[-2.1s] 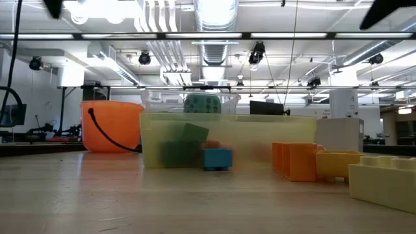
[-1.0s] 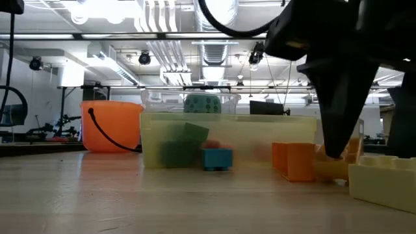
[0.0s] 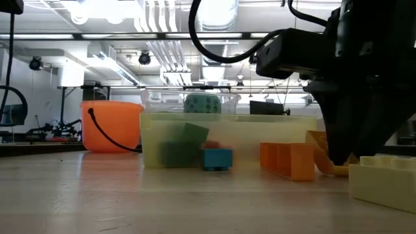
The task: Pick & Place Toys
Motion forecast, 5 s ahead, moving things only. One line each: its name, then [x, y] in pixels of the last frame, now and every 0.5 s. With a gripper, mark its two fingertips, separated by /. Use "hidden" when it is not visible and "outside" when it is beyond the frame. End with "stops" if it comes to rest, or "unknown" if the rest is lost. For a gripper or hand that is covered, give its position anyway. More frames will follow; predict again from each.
dark yellow curved block: [333, 155] [340, 82] [271, 60] [257, 100] [257, 123] [257, 145] [256, 151] [255, 152] [255, 152] hidden hidden
robot's right gripper: [346, 165]/[357, 166] [359, 95]/[369, 98] [276, 62]/[283, 65] [263, 102]/[268, 103] [260, 131]/[264, 131] [259, 145]/[262, 145] [256, 145]/[259, 145] [253, 145]/[261, 145] [248, 145]/[263, 144] [242, 99]/[259, 107] [255, 50]/[270, 69]

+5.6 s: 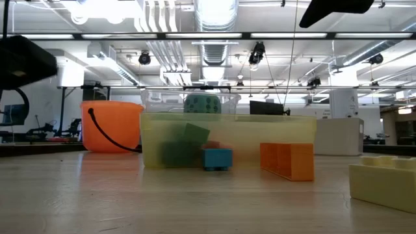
yellow-green block: hidden hidden hidden hidden hidden [142, 37] [179, 95] hidden hidden hidden hidden
robot's left gripper: outside outside outside outside [8, 46]/outside [175, 28]/[177, 17] [177, 104]/[181, 100] [177, 121]/[180, 119] [171, 135]/[174, 134] stops
robot's right gripper: outside/[301, 26] outside/[302, 27] outside/[302, 28] outside/[301, 27] outside/[301, 27] [295, 1]/[309, 31] outside/[305, 18] [296, 2]/[306, 24] [299, 12]/[310, 32] stops

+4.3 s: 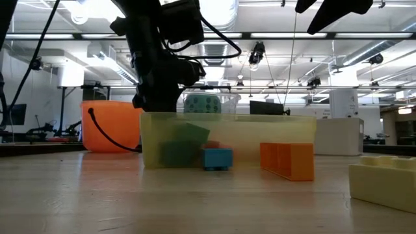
robot's left gripper: [171, 135]/[174, 134] [171, 135]/[174, 134] [165, 137]/[174, 133] [159, 126]/[168, 122] [79, 88]/[50, 75] outside outside outside outside outside outside
robot's right gripper: [299, 13]/[310, 33] [299, 13]/[310, 33] [299, 13]/[310, 33] [299, 13]/[311, 33] [304, 11]/[313, 32] [311, 7]/[318, 30] [316, 6]/[321, 29] stops

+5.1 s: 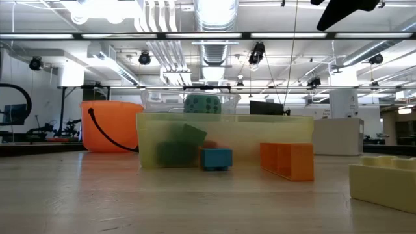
red block: hidden [194, 44] [189, 61] [180, 97] hidden hidden hidden hidden hidden hidden hidden
robot's left gripper: outside [107, 59]/[112, 39] [198, 69]/[206, 59] [181, 96]/[186, 90] [175, 128]/[178, 127] [170, 137]/[173, 137] [169, 137]/[173, 137] [166, 138]/[172, 138] [160, 127]/[168, 123] [150, 77]/[144, 53] [115, 67]/[99, 25]
robot's right gripper: [315, 5]/[320, 29] [312, 5]/[321, 29] [318, 1]/[327, 27] [312, 5]/[323, 30] outside/[320, 27] [288, 0]/[311, 28] [286, 2]/[309, 30] [287, 2]/[309, 30] outside/[329, 25] [311, 4]/[351, 40] [327, 66]/[393, 95]

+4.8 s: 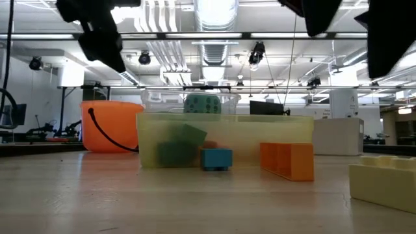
pale yellow studded block: [389, 183] [389, 183] [390, 182] [385, 181] [377, 180] [375, 180] [375, 180] [375, 180] [358, 150] [319, 94] [255, 45]
robot's left gripper: [127, 70]/[116, 32] [101, 50]/outside [78, 36]/outside [79, 36]/outside [79, 36]/outside [78, 36]/outside [79, 37]/outside [78, 37]/outside [78, 38]/outside [78, 38]/outside [75, 42]/outside
robot's right gripper: [319, 31]/[375, 70] [328, 122]/[403, 136] [333, 155]/[404, 161] [329, 158]/[397, 162] [295, 107]/[367, 124] [324, 131]/[382, 134] [336, 180]/[394, 177] [343, 186]/[386, 185] [353, 186]/[379, 184] [299, 93]/[321, 103] [243, 41]/[257, 49]

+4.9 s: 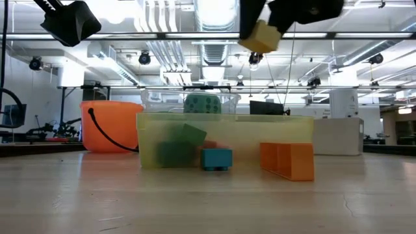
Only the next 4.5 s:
pale yellow studded block: [260, 37] [242, 78] [252, 126] [255, 145] [258, 148] hidden hidden hidden hidden hidden
translucent yellow bin: [225, 140] [225, 140] [225, 140] [226, 140] [229, 140] [232, 140] [236, 140] stops
robot's left gripper: [76, 42]/outside [75, 42]/outside [68, 38]/outside [70, 37]/outside [69, 37]/outside [69, 37]/outside [68, 37]/outside [68, 37]/outside outside outside
robot's right gripper: [250, 40]/[266, 49] [234, 80]/[244, 83] [238, 126]/[249, 129] [251, 141]/[262, 142] [251, 142]/[262, 144] [245, 141]/[266, 144] [239, 131]/[267, 136] [256, 91]/[295, 99] [256, 123]/[310, 130] [262, 150]/[318, 152]

